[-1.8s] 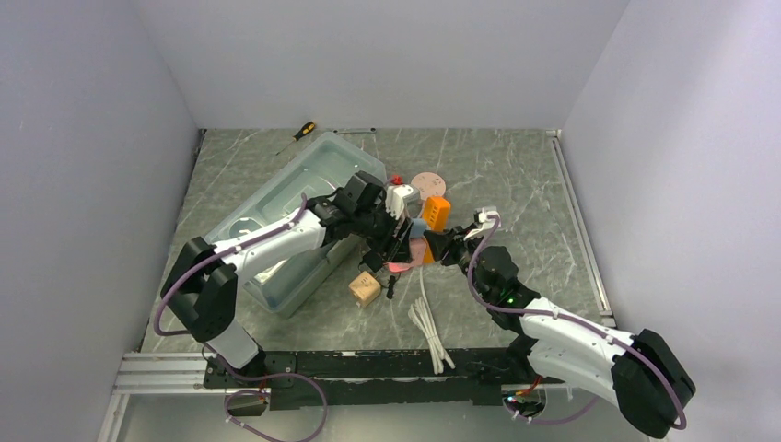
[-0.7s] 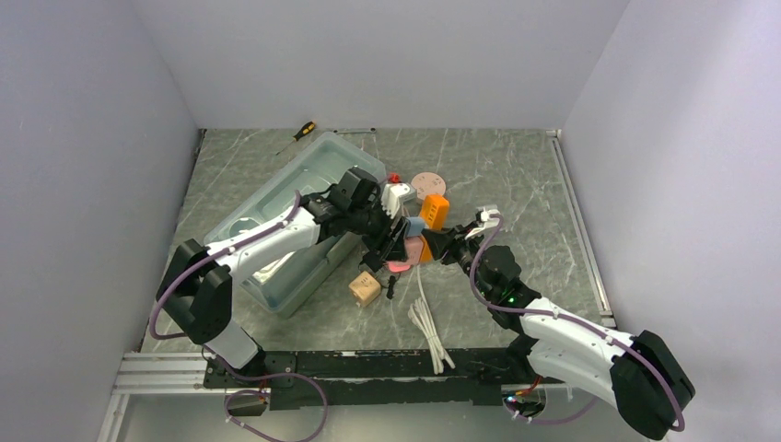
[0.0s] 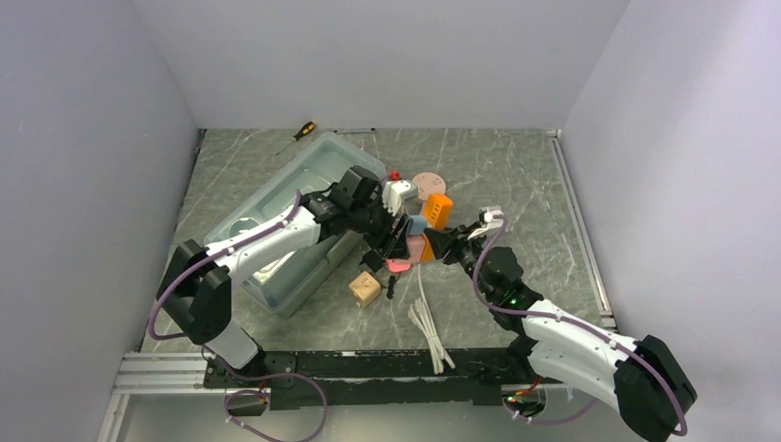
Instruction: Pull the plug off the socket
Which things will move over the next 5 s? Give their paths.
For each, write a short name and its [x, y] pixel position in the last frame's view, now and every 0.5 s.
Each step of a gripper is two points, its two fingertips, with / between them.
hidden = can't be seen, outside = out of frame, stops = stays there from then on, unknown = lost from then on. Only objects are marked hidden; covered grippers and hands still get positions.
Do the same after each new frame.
orange power strip: [434, 226] [433, 226] [435, 227] [435, 227] [435, 227] [436, 226] [443, 225] [458, 222] [467, 220] stops
pink cube adapter: [411, 248] [409, 248] [410, 248] [411, 248] [410, 248] [412, 247] [400, 245] [399, 252] [393, 263] [389, 266] [387, 266]
blue plug: [416, 225] [414, 225] [416, 225] [417, 225] [415, 225] [418, 223] [424, 223] [440, 218] [449, 215] stops
robot's left gripper: [395, 241]/[407, 254] [395, 242]/[404, 255] [394, 240]/[405, 254] [395, 241]/[407, 254] [395, 241]/[404, 256] [395, 239]/[408, 253] [383, 240]/[398, 252] [382, 241]/[395, 254] [381, 259]/[393, 275] [377, 255]/[394, 276] [379, 240]/[400, 265]
robot's right gripper: [428, 228]/[438, 226] [427, 229]/[436, 226] [429, 229]/[438, 227] [430, 229]/[439, 228] [428, 229]/[437, 227] [430, 227]/[440, 226] [438, 228]/[449, 228] [444, 225]/[455, 225] [463, 220]/[474, 222] stops

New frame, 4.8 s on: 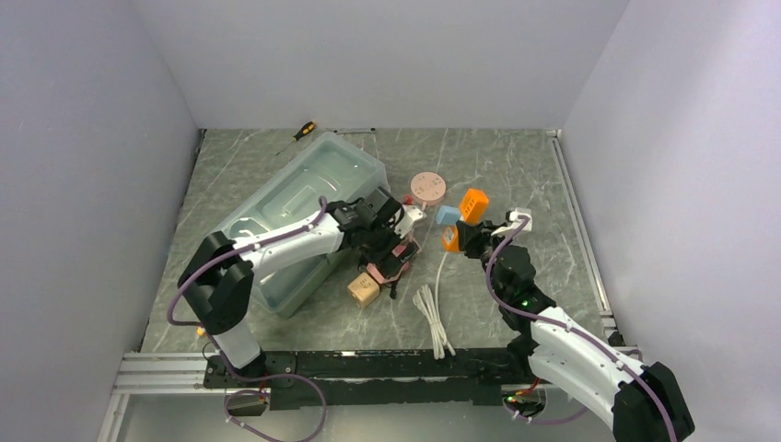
orange power strip: [466, 220] [448, 221] [418, 225] [410, 233] [411, 232] [412, 232] [423, 229] [447, 219] [464, 220] [454, 228] [444, 231]
blue plug: [448, 215] [429, 219] [400, 226] [395, 233] [396, 233] [396, 232] [395, 232] [403, 242] [409, 269] [407, 288] [403, 294]
robot's left gripper: [376, 249]/[397, 274] [370, 201]/[394, 224] [372, 211]/[392, 237] [380, 221]/[398, 245] [391, 236]/[400, 248] [395, 239]/[400, 245] [395, 239]/[399, 245] [394, 240]/[399, 246] [411, 282]/[415, 288] [403, 287]/[411, 296] [399, 272]/[419, 295]
robot's right gripper: [459, 221]/[470, 222] [445, 219]/[455, 218] [411, 229]/[421, 225] [405, 237]/[415, 233] [406, 237]/[415, 233] [407, 236]/[418, 231] [418, 233]/[430, 230] [429, 226]/[441, 224] [469, 216]/[479, 219] [449, 229]/[458, 231] [446, 225]/[474, 233]

